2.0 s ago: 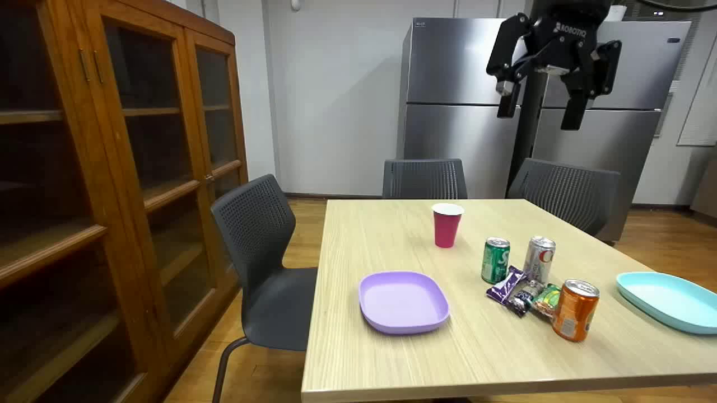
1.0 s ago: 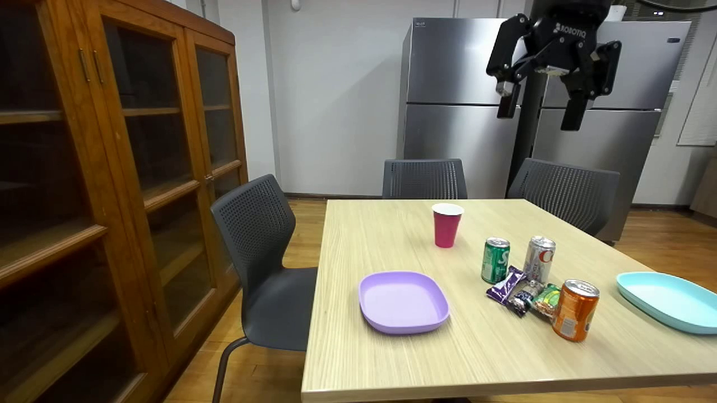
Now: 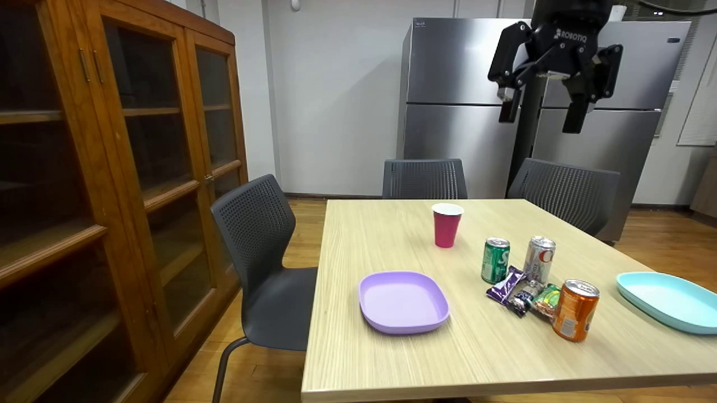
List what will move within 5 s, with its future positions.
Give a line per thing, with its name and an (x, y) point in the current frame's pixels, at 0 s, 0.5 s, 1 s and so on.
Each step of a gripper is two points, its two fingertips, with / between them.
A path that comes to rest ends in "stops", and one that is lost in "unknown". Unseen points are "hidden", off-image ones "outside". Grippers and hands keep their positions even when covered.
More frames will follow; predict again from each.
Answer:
gripper: (567, 132)/(510, 124) (571, 148)/(515, 145) (584, 173)/(527, 172) (595, 201)/(538, 198) (598, 231)/(542, 225) (600, 254)/(545, 247) (603, 274)/(549, 266) (604, 287)/(550, 278) (611, 298)/(555, 289) (606, 303)/(560, 295) (598, 302)/(560, 296)

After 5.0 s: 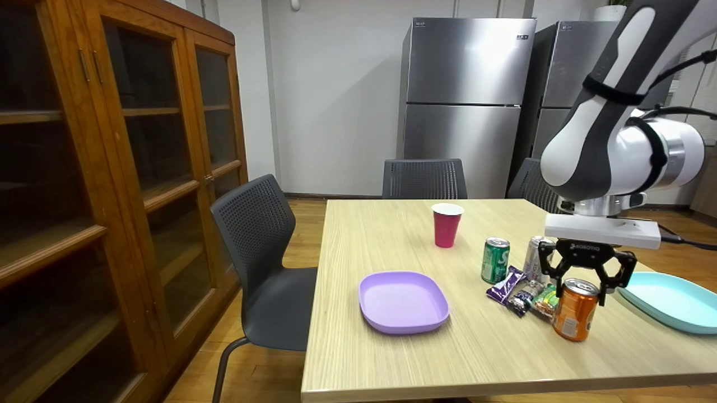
orange soda can: (576, 310) (552, 288) (513, 276) (472, 265) (434, 263) (407, 266) (390, 269) (383, 271) stops
gripper: (598, 302)/(560, 296) (575, 280)/(539, 275) (538, 261)/(504, 259) (491, 255)/(458, 254) (449, 251)/(419, 252) (420, 255)/(392, 256) (403, 259)/(376, 261) (397, 259)/(371, 261) (397, 258)/(368, 261) (400, 247)/(362, 250) (408, 225)/(371, 227)

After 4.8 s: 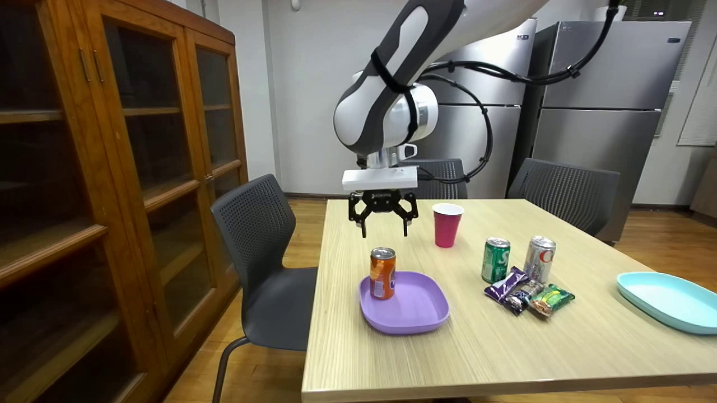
gripper: (404, 234)/(366, 237) (420, 214)/(383, 216) (453, 209)/(414, 209) (487, 220)/(446, 218) (510, 237)/(468, 233) (523, 247)/(480, 241) (527, 251)/(485, 245) (523, 251)/(482, 245) (516, 252)/(478, 246) (509, 254)/(478, 250) (504, 254)/(479, 250)

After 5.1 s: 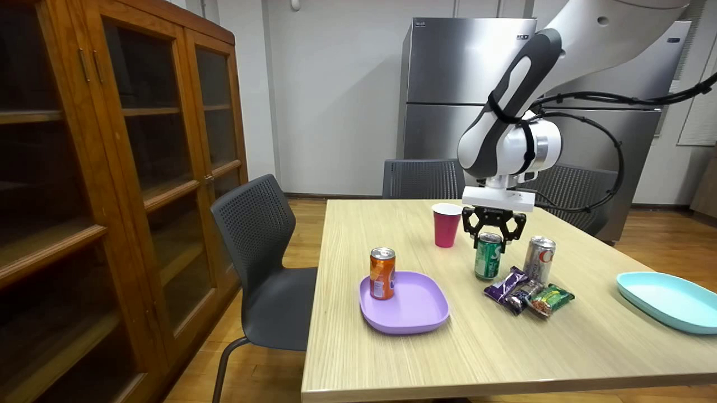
green soda can: (487, 256) (474, 247) (455, 245) (441, 252) (433, 263) (431, 273) (431, 281) (426, 283) (422, 284) (422, 287) (421, 290)
gripper: (502, 251)/(477, 248) (489, 240)/(464, 237) (469, 239)/(443, 236) (451, 241)/(423, 240) (446, 254)/(417, 254) (444, 264)/(415, 264) (447, 273)/(417, 273) (440, 274)/(411, 272) (435, 275)/(407, 273) (436, 276)/(407, 274) (442, 267)/(400, 264)

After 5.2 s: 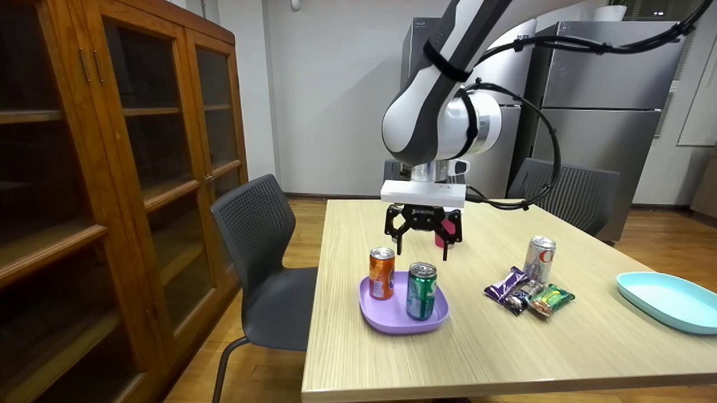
gripper: (443, 258)/(401, 254) (459, 231)/(418, 225) (486, 218)/(445, 213) (522, 219)/(479, 213) (548, 222)/(504, 216) (562, 234)/(518, 226) (570, 243)/(527, 235) (571, 249)/(529, 241) (565, 252)/(526, 243) (555, 254)/(528, 248) (557, 250)/(531, 244)

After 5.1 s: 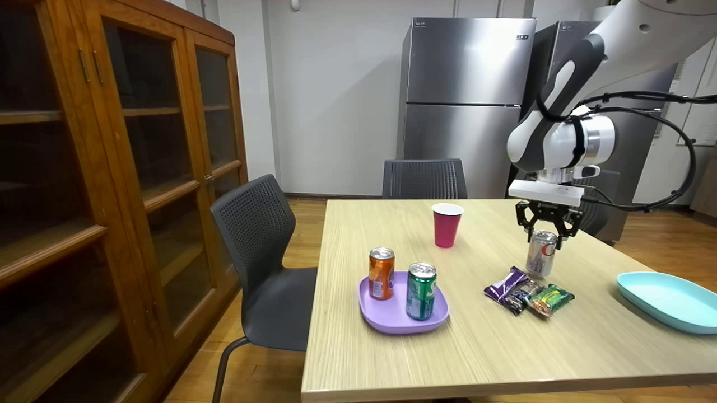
silver soda can: (541, 254) (553, 243) (556, 240) (541, 243) (503, 248) (467, 250) (448, 251) (435, 254) (423, 257) (417, 263) (416, 268)
gripper: (558, 248)/(532, 242) (573, 237)/(546, 232) (578, 233)/(549, 228) (561, 236)/(530, 231) (521, 239)/(491, 236) (483, 240)/(454, 237) (463, 239)/(435, 236) (449, 241)/(422, 238) (438, 246)/(412, 244) (431, 254)/(405, 252) (430, 258)/(404, 256)

